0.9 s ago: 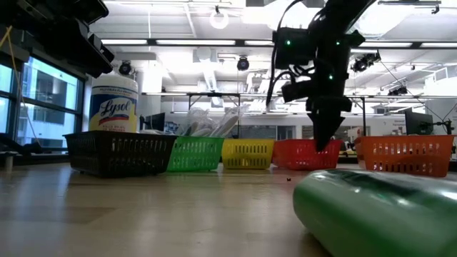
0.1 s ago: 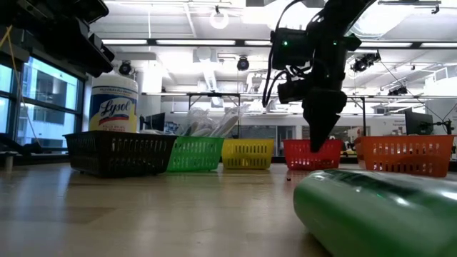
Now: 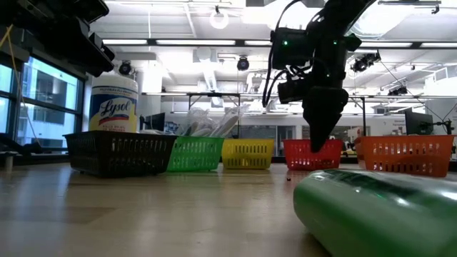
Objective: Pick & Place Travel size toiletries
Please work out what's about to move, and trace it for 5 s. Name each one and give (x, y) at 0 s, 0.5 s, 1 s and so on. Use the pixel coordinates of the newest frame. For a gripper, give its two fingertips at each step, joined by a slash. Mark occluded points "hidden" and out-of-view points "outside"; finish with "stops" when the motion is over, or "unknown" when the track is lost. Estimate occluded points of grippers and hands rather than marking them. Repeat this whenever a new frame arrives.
robot's left gripper: (112, 69)/(111, 68) (112, 70)/(110, 69) (121, 62)/(119, 61) (115, 75)/(114, 74) (112, 83)/(110, 82) (142, 102)/(140, 101) (242, 33)/(189, 36) (368, 75)/(272, 105) (449, 65)/(325, 115) (429, 179)/(327, 227) (407, 192)/(322, 227)
robot's right gripper: (314, 154)/(313, 154) (316, 149)/(314, 154) (304, 136)/(301, 143) (295, 115)/(295, 122) outside (364, 7)/(364, 7) (379, 23)/(379, 23) (389, 27)/(389, 27) (389, 29)/(388, 29) (388, 28)/(388, 29) (388, 33)/(388, 33)

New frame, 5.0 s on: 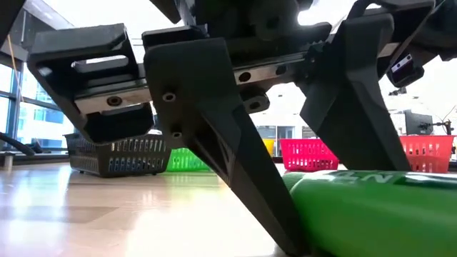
green toiletry bottle: (382, 217) (375, 193) (239, 1) (262, 44) (263, 96) (255, 126) (248, 133) (243, 138) stops
robot's left gripper: (407, 192)/(322, 227) (376, 176)/(305, 200) outside (265, 32)/(252, 38) (259, 91)/(248, 98) (243, 129)/(231, 134) (242, 133)/(227, 138) (243, 100)/(229, 106) outside (146, 31)/(146, 31) (127, 84)/(127, 84)
robot's right gripper: (388, 33)/(388, 33) (388, 39)/(388, 39) (391, 38)/(391, 38) (392, 38)/(392, 38) (390, 35)/(390, 35) (390, 35)/(390, 36) (387, 36)/(387, 36) (387, 36)/(387, 36) (372, 57)/(372, 57) (375, 49)/(375, 49) (371, 64)/(371, 64)

